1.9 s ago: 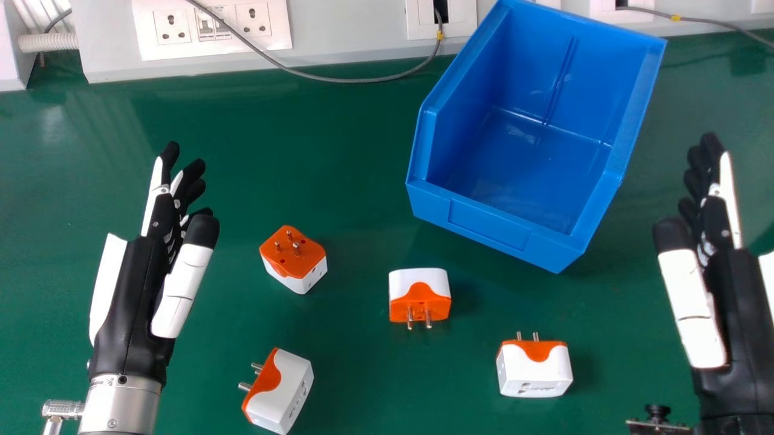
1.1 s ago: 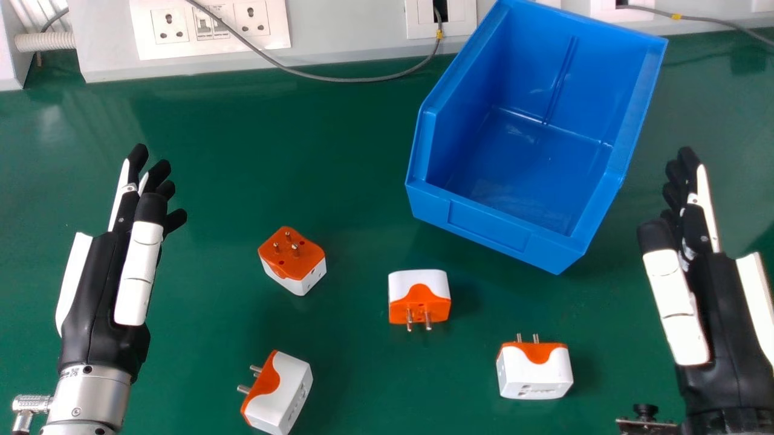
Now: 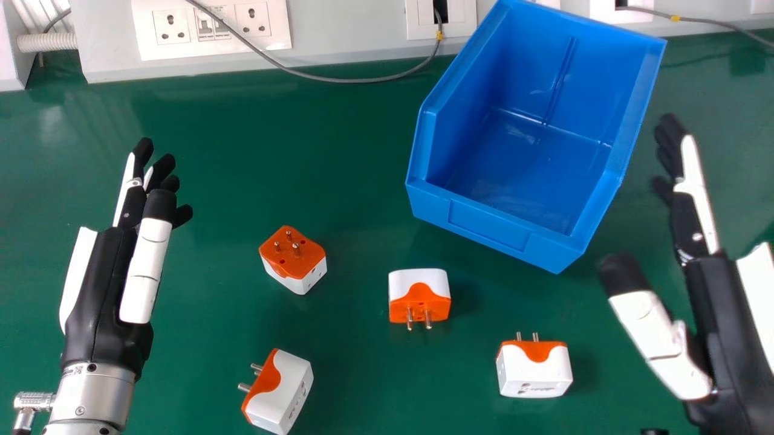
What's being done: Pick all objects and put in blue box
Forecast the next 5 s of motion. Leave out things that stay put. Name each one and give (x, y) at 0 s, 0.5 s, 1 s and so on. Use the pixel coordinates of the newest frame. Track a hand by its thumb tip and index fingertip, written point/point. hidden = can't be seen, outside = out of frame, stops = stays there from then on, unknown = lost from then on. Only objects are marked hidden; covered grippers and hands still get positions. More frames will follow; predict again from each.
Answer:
right robot hand: (613, 262)/(669, 120) (551, 325)/(583, 133) (486, 408)/(483, 209) (472, 424)/(473, 247) (487, 421)/(488, 267) (503, 418)/(504, 288) (515, 419)/(513, 306) (518, 424)/(514, 319) (516, 425)/(511, 327) (518, 420)/(510, 324) (523, 411)/(512, 316)

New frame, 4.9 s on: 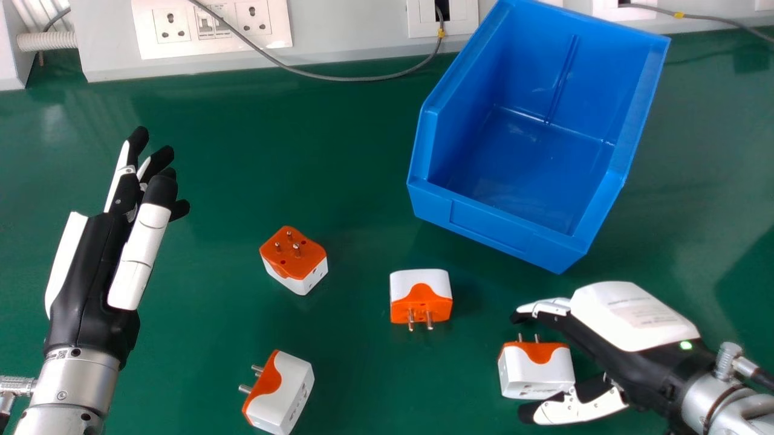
left robot hand: (163, 180)/(141, 130) (164, 180)/(142, 130) (164, 179)/(142, 129) (164, 177)/(141, 129) (165, 172)/(143, 127) (167, 168)/(145, 124) (172, 161)/(149, 116) (172, 161)/(149, 116) (172, 154)/(148, 110) (174, 147)/(148, 103) (179, 141)/(150, 96)
right robot hand: (524, 413)/(513, 318) (518, 402)/(508, 308) (514, 393)/(503, 300) (513, 390)/(500, 297) (517, 398)/(502, 305) (520, 406)/(504, 314) (512, 395)/(499, 304) (508, 388)/(496, 298) (525, 396)/(499, 304) (540, 403)/(501, 310) (540, 405)/(503, 315)

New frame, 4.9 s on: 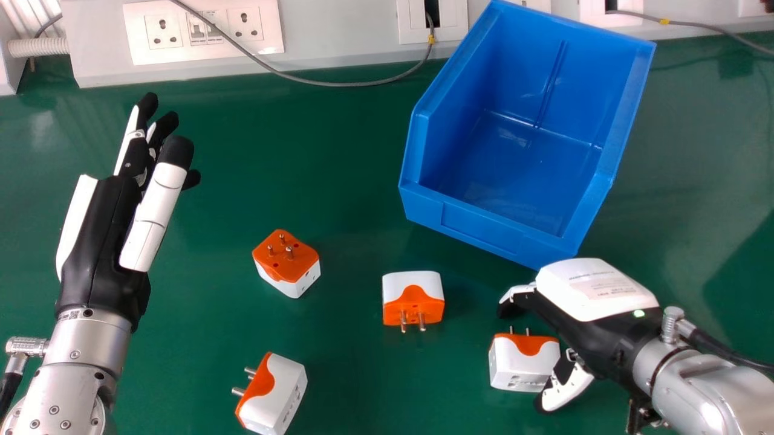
white and orange plug adapter: (524, 361) (525, 364) (526, 366) (526, 367) (498, 398) (476, 328) (472, 209) (485, 160) (500, 130) (514, 107) (518, 112)
left robot hand: (179, 141)/(150, 97) (180, 138)/(152, 94) (180, 137)/(152, 92) (180, 137)/(152, 92) (180, 135)/(152, 89) (182, 135)/(153, 88) (185, 136)/(159, 93) (187, 137)/(162, 94) (189, 137)/(163, 93) (191, 137)/(165, 93) (195, 135)/(169, 91)
right robot hand: (541, 405)/(502, 312) (538, 404)/(506, 328) (537, 404)/(509, 339) (537, 405)/(510, 340) (510, 434)/(480, 364) (479, 371)/(456, 293) (472, 252)/(458, 171) (485, 201)/(476, 123) (502, 169)/(497, 95) (516, 144)/(516, 74) (522, 147)/(524, 80)

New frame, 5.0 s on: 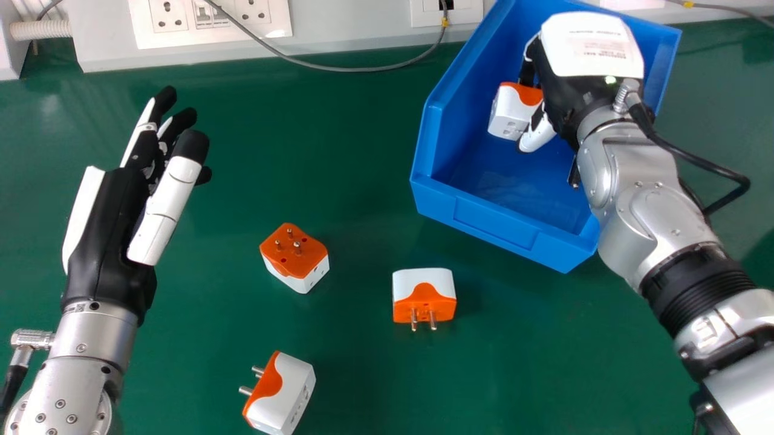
left robot hand: (195, 135)/(169, 91) (199, 137)/(173, 92) (204, 139)/(177, 93) (209, 141)/(179, 95) (211, 139)/(181, 93) (215, 135)/(183, 89) stops
right robot hand: (522, 147)/(524, 80) (517, 151)/(520, 75) (511, 154)/(517, 71) (509, 148)/(523, 24) (504, 126)/(526, 0) (485, 135)/(515, 4) (468, 240)/(479, 23) (440, 338)/(422, 138) (415, 414)/(374, 234) (406, 400)/(365, 253) (406, 373)/(373, 250)

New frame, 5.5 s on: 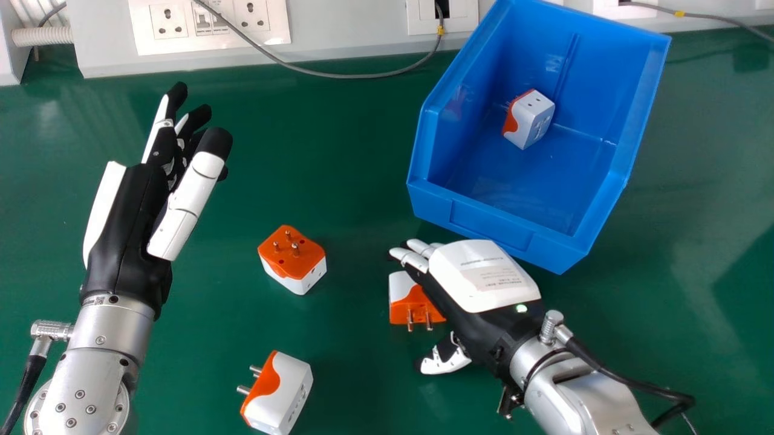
white and orange plug adapter: (420, 297) (420, 297) (420, 297) (420, 297) (420, 297) (420, 297) (424, 298) (432, 300) (433, 305) (433, 311) (421, 321)
right robot hand: (421, 365)/(391, 254) (424, 353)/(390, 245) (423, 349)/(384, 245) (423, 349)/(378, 252) (425, 350)/(379, 261) (425, 347)/(385, 266) (427, 344)/(393, 271) (433, 346)/(402, 275) (433, 352)/(404, 278) (432, 360)/(404, 284) (419, 372)/(389, 292)

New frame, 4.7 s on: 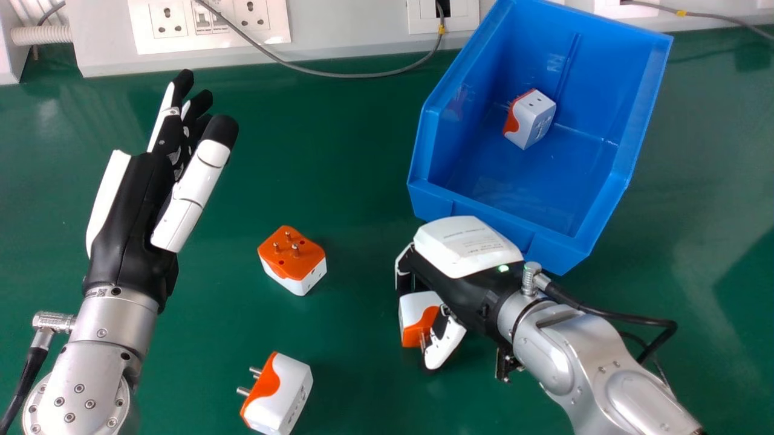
white and orange plug adapter: (431, 318) (415, 323) (416, 289) (448, 206) (508, 103) (526, 97) (538, 123) (538, 128) (531, 130) (509, 174) (509, 182)
right robot hand: (429, 366)/(400, 290) (412, 376)/(381, 293) (409, 347)/(378, 258) (431, 265)/(410, 175) (479, 155)/(481, 69) (502, 144)/(509, 64) (519, 164)/(524, 88) (518, 168)/(526, 93) (508, 168)/(520, 94) (505, 163)/(518, 69) (504, 164)/(519, 48)

